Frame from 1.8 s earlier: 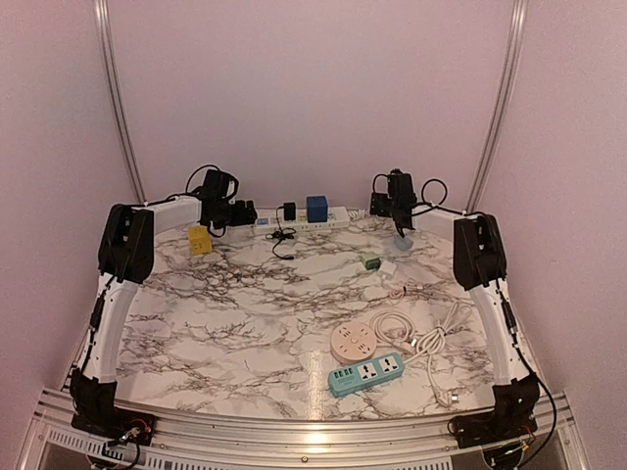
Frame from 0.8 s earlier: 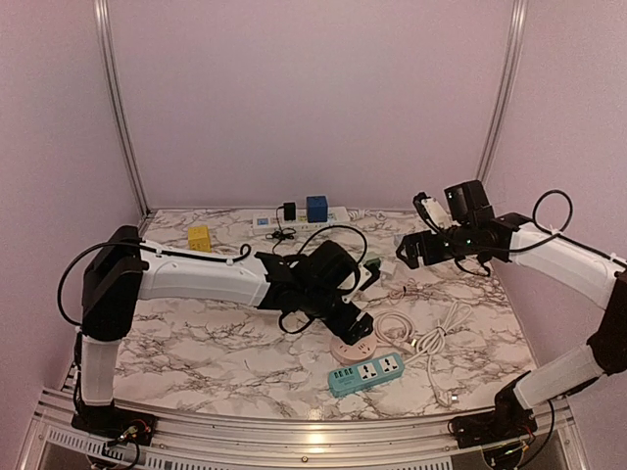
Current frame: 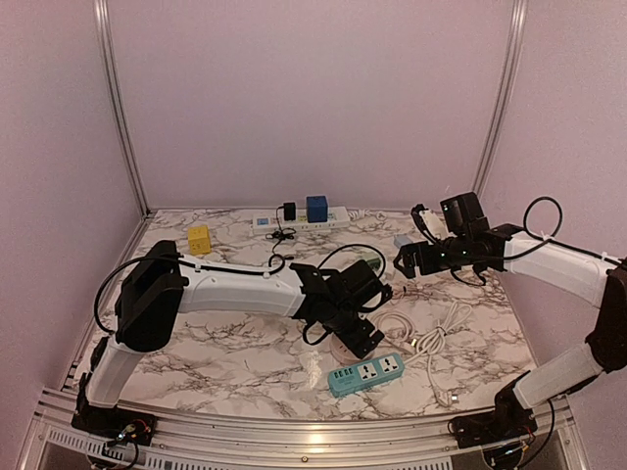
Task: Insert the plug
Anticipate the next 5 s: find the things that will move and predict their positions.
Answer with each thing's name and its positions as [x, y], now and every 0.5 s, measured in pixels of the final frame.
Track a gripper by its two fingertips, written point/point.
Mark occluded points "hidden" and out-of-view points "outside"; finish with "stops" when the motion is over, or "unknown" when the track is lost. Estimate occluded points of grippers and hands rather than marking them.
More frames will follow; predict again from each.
yellow cube plug adapter: [200, 240] [200, 240] [200, 240] [200, 240] [200, 240] [200, 240] [200, 240] [200, 240] [200, 240] [200, 240] [230, 242]
round pink power strip: [353, 343] [353, 343] [353, 343] [352, 341] [352, 339] [351, 337] [349, 328] [347, 316] [344, 305] stops
robot's left gripper: [347, 320]/[374, 347] [345, 316]/[374, 343] [312, 295]/[343, 316] [287, 292]/[319, 312] [278, 296]/[310, 316] [263, 297]/[297, 315] [226, 271]/[261, 281] [186, 240]/[222, 242] [179, 235]/[212, 233] [183, 238]/[214, 234] [194, 241]/[212, 239]
robot's right gripper: [394, 263]/[425, 256] [393, 262]/[424, 255] [390, 266]/[420, 258] [377, 312]/[403, 294] [382, 333]/[399, 317] [361, 320]/[369, 313] [325, 278]/[332, 273] [335, 272]/[350, 263] [354, 235]/[377, 224] [369, 234]/[394, 223] [368, 232]/[393, 222]

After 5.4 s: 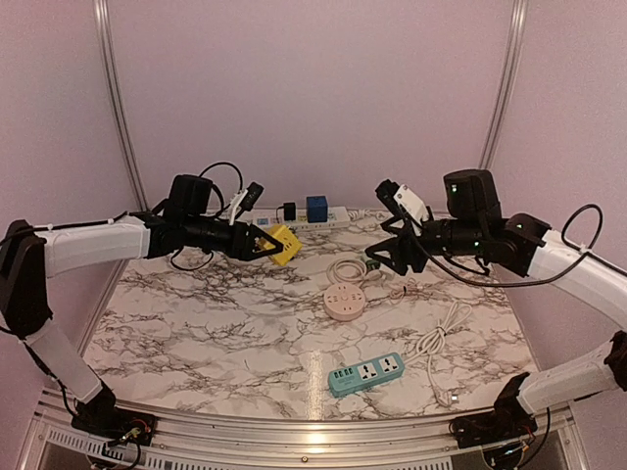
yellow cube plug adapter: [280, 245] [299, 290] [309, 307] [314, 310] [317, 311] [319, 310] [319, 299] [317, 268] [314, 260] [311, 260] [309, 261]
robot's left gripper: [269, 244]/[279, 247] [300, 285]/[292, 297] [311, 302]/[301, 312] [318, 308]/[311, 315] [319, 306]/[312, 312] [319, 309]/[312, 314] [304, 256]/[299, 287] [302, 251]/[301, 289] [310, 254]/[310, 289] [312, 257]/[312, 279] [305, 258]/[311, 276]
robot's right gripper: [366, 252]/[382, 228] [379, 292]/[375, 245] [338, 323]/[319, 273] [328, 341]/[305, 297] [329, 337]/[308, 294] [330, 326]/[315, 295] [328, 309]/[319, 279] [320, 284]/[318, 260] [317, 268]/[316, 247] [313, 268]/[314, 248] [335, 242]/[347, 212]

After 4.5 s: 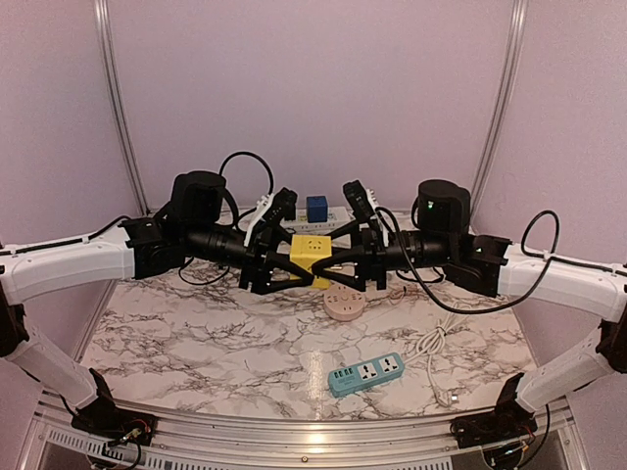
yellow cube plug adapter: [311, 260] [309, 261] [311, 268] [317, 272] [324, 276] [325, 281] [324, 286] stops
robot's left gripper: [312, 258]/[312, 279] [302, 260]/[310, 277] [304, 252]/[315, 269] [307, 262]/[315, 282] [316, 270]/[323, 289] [316, 276]/[323, 295] [316, 281]/[324, 300] stops
robot's right gripper: [313, 268]/[314, 248] [347, 228]/[363, 202] [363, 257]/[389, 244] [356, 247]/[383, 242] [340, 264]/[366, 264] [335, 272]/[359, 272] [335, 278]/[359, 279] [334, 284]/[358, 284] stops

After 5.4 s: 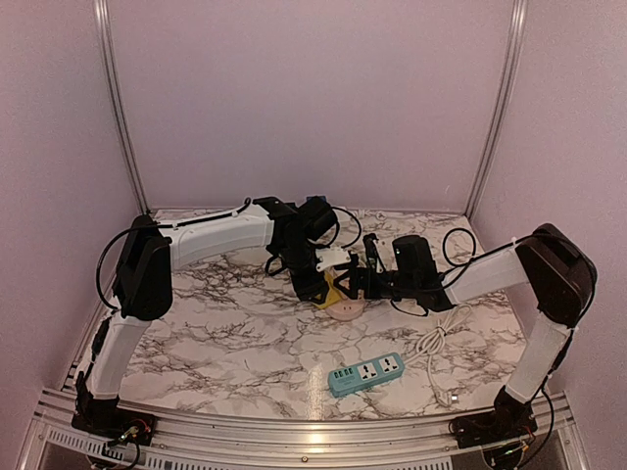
yellow cube plug adapter: [323, 289] [326, 288] [329, 287] [330, 286] [330, 285] [326, 285] [321, 286] [300, 280] [281, 284] [265, 266] [256, 267]
round pink power strip: [344, 302] [347, 300] [350, 298] [350, 297] [350, 296] [350, 296] [350, 296] [339, 297] [310, 295] [304, 295] [294, 309]
robot's left gripper: [315, 283]/[321, 302] [319, 281]/[326, 300] [322, 282]/[329, 300] [328, 272]/[339, 295] [331, 274]/[340, 292] [334, 266]/[343, 284] [325, 274]/[334, 291] [298, 269]/[309, 287] [282, 273]/[292, 292] [265, 251]/[280, 269] [253, 251]/[270, 268]
robot's right gripper: [334, 283]/[359, 283] [339, 280]/[364, 281] [344, 283]/[369, 285] [344, 283]/[368, 285] [348, 290]/[373, 293] [354, 291]/[379, 293] [363, 269]/[384, 274] [337, 284]/[357, 288] [306, 297]/[327, 297] [307, 273]/[333, 277] [289, 279]/[308, 278]

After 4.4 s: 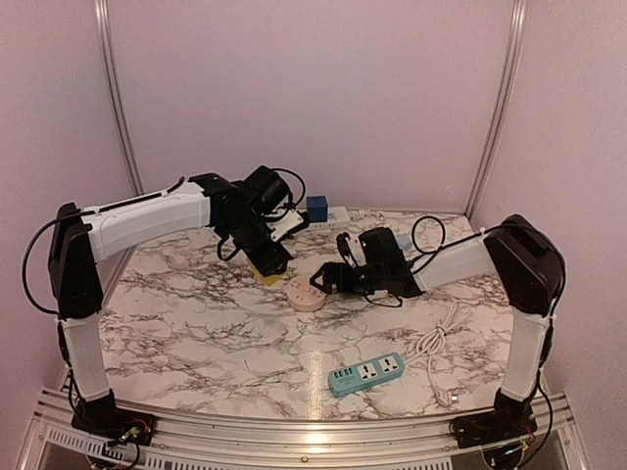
yellow cube plug adapter: [266, 266] [258, 267] [251, 269] [258, 284] [270, 298] [273, 308] [261, 308] [262, 308] [266, 307] stops
round pink power strip: [306, 293] [296, 306] [287, 319] stops
robot's left gripper: [268, 253]/[282, 271] [256, 254]/[272, 271] [247, 254]/[263, 272] [259, 266]/[271, 288] [280, 297]/[285, 319] [278, 292]/[283, 313] [266, 299]/[269, 319] [269, 296]/[270, 317] stops
robot's right gripper: [312, 280]/[338, 283] [291, 275]/[311, 276] [266, 301]/[284, 296] [293, 276]/[315, 271] [344, 276]/[369, 268] [360, 275]/[386, 266] [362, 280]/[388, 271] stops

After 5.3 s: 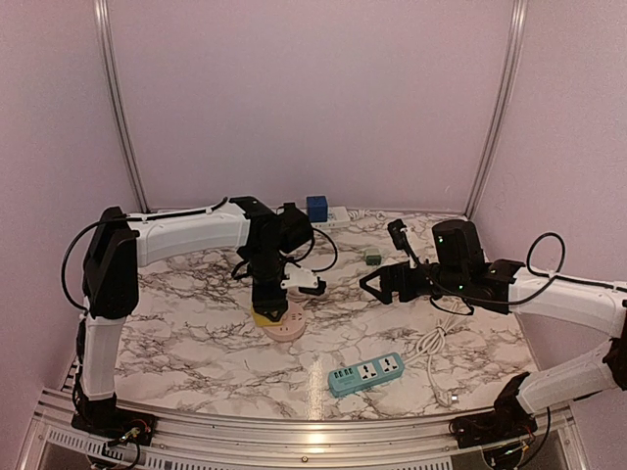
robot's left gripper: [275, 299]/[275, 320] [277, 303]/[277, 324] [276, 303]/[277, 324] [277, 302]/[279, 323] [275, 304]/[279, 331] [280, 271]/[288, 307] [250, 255]/[266, 291] [248, 264]/[265, 299] [246, 251]/[268, 285] [220, 230]/[254, 257] [202, 235]/[240, 260]
robot's right gripper: [361, 282]/[386, 274] [361, 282]/[386, 275] [361, 282]/[386, 275] [360, 283]/[385, 275] [360, 282]/[385, 274] [360, 283]/[385, 275] [360, 282]/[384, 275] [359, 284]/[384, 276] [359, 271]/[389, 260] [361, 237]/[387, 231] [358, 254]/[379, 248]

